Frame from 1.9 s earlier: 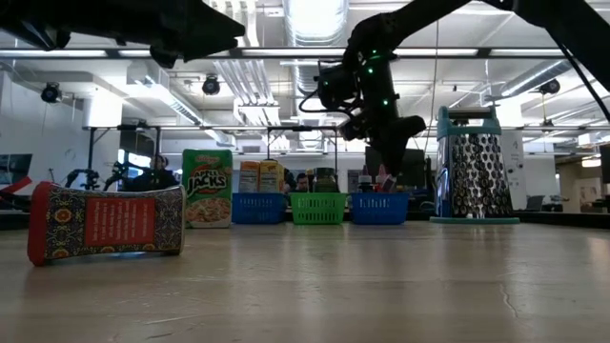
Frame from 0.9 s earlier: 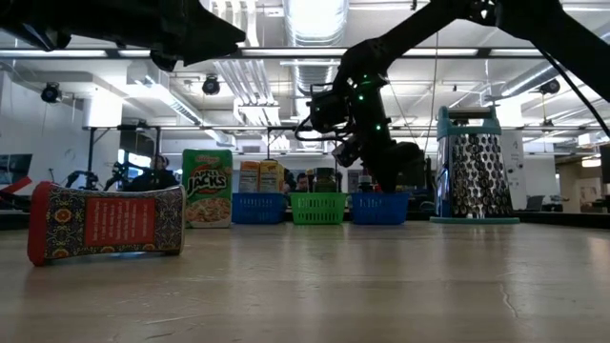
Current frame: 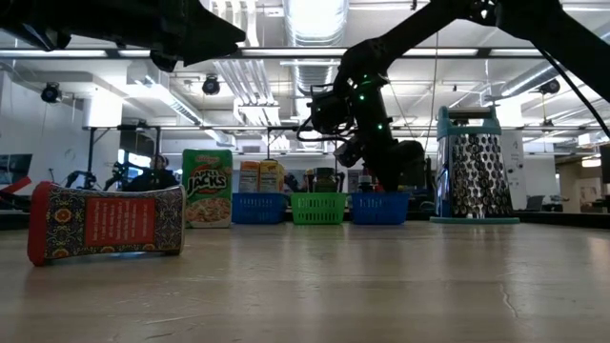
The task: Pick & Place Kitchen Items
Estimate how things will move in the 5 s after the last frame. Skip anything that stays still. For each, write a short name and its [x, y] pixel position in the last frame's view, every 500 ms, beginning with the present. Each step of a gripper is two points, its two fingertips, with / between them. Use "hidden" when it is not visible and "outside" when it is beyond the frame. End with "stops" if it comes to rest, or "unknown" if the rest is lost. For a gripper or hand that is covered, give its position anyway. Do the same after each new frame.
robot's left gripper: [238, 48]/[245, 36] [238, 48]/[245, 36] [238, 49]/[245, 37] [238, 49]/[245, 38] [238, 49]/[245, 38] [238, 50]/[246, 39] [233, 67]/[240, 59] [212, 75]/[216, 71] [204, 129]/[207, 125] [212, 147]/[211, 146] [206, 163]/[204, 165]
robot's right gripper: [393, 195]/[391, 195] [392, 196]/[390, 196] [396, 208]/[395, 207] [396, 207]/[391, 205] [393, 200]/[390, 199] [386, 161]/[385, 160] [385, 102]/[385, 102] [402, 107]/[402, 107] [421, 119]/[421, 118] [435, 133]/[435, 133] [433, 143]/[433, 143]

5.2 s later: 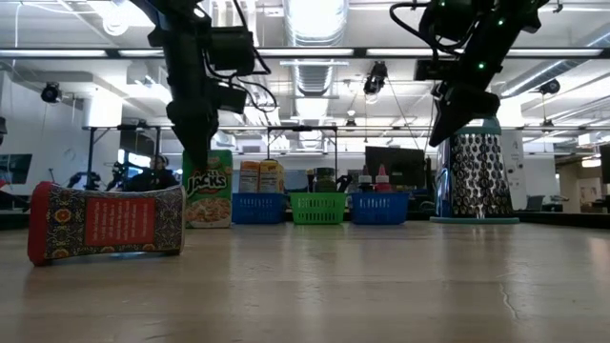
green Apple Jacks cereal box: [207, 189] [221, 165] [234, 141] [257, 123] [255, 147] [262, 158] [257, 167] [257, 179] [257, 189] stops
robot's left gripper: [206, 168]/[203, 169] [212, 169]/[210, 170] [234, 129]/[232, 129] [258, 110]/[255, 111] [257, 132]/[253, 134] [264, 142]/[260, 145] [259, 152]/[256, 154] [259, 171]/[257, 173] [259, 173]/[255, 177] [264, 153]/[260, 158] [256, 109]/[255, 111]
robot's right gripper: [431, 146]/[431, 146] [431, 146]/[431, 146] [428, 145]/[428, 145] [424, 143]/[424, 143] [423, 128]/[423, 128] [431, 80]/[430, 80] [436, 98]/[436, 98] [437, 103]/[437, 103] stops

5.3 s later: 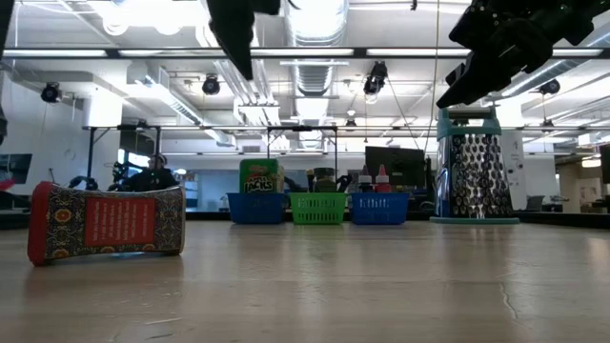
smoked paprika tin with red lid: [107, 222] [107, 222] [107, 222] [112, 222] [127, 223] [178, 223] [298, 223] [325, 223] stops
robot's left gripper: [250, 81]/[250, 78] [207, 33]/[207, 16] [130, 58]/[116, 49] [75, 154]/[46, 165] [109, 204]/[79, 216] [142, 235]/[106, 244] [248, 222]/[239, 228] [241, 168]/[216, 169] [285, 132]/[230, 144] [312, 128]/[256, 155] [310, 123]/[276, 145]
robot's right gripper: [438, 106]/[438, 106] [434, 102]/[434, 102] [414, 66]/[414, 67] [420, 56]/[420, 56] [414, 42]/[414, 42] [420, 42]/[420, 42] [426, 47]/[426, 47] [431, 52]/[431, 52] stops

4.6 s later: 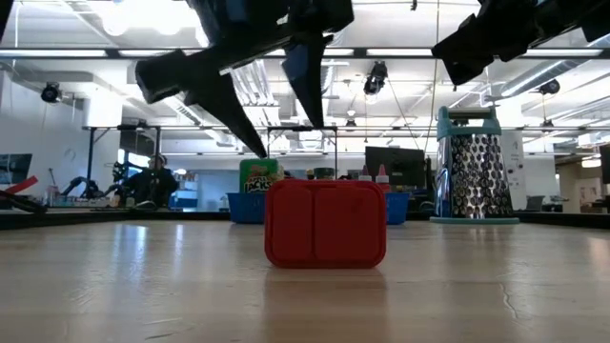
robot's left gripper: [316, 126]/[263, 154] [312, 118]/[284, 133] [318, 106]/[298, 97] [306, 109]/[258, 76] [330, 94]/[226, 108] [354, 149]/[264, 179] [357, 171]/[271, 199] [366, 176]/[274, 206] [360, 221]/[267, 247] [357, 218]/[271, 246] [365, 213]/[281, 244]

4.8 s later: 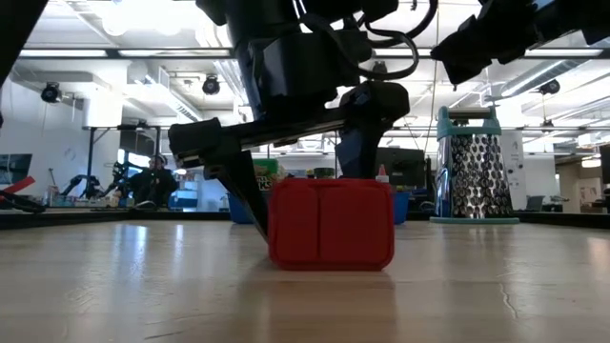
smoked paprika tin with red lid: [331, 224] [345, 224] [328, 225] [330, 226] [341, 227] [340, 227] [340, 228] [355, 228] [376, 229] [383, 229] [369, 229]
robot's left gripper: [358, 217]/[273, 245] [368, 212]/[284, 243] [375, 211]/[284, 240] [384, 207]/[293, 238] [396, 204]/[296, 240] [401, 201]/[295, 241] [401, 200]/[296, 241] [411, 195]/[305, 238] [416, 192]/[310, 237] [403, 201]/[295, 242] [357, 224]/[252, 250]
robot's right gripper: [433, 57]/[432, 57] [429, 49]/[429, 50] [430, 49]/[429, 50] [429, 49]/[429, 49] [429, 49]/[429, 49] [429, 49]/[429, 49] [428, 46]/[428, 46] [427, 44]/[427, 44] [427, 43]/[427, 43] [423, 34]/[423, 34] [419, 35]/[418, 35]

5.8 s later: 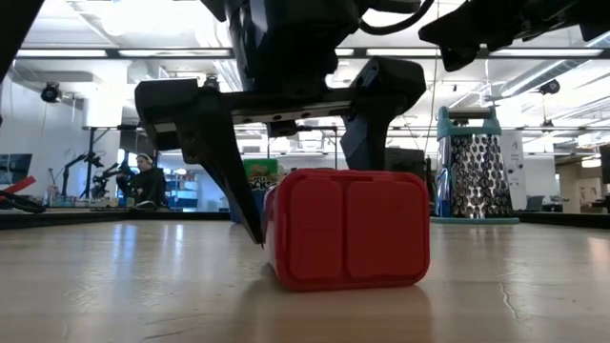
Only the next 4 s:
smoked paprika tin with red lid: [347, 229] [348, 229] [367, 164] [353, 142] [370, 107] [410, 64] [441, 27] [442, 21] [444, 21]
robot's left gripper: [368, 215]/[255, 240] [363, 216]/[263, 238] [371, 206]/[278, 194] [308, 221]/[247, 151] [345, 173]/[314, 94] [403, 118]/[374, 55] [434, 70]/[404, 15] stops
robot's right gripper: [419, 35]/[419, 36] [419, 35]/[419, 36] [419, 37]/[419, 37] [447, 38]/[447, 38] [467, 17]/[467, 17] [475, 1]/[463, 3] [466, 9]/[436, 12] outside outside

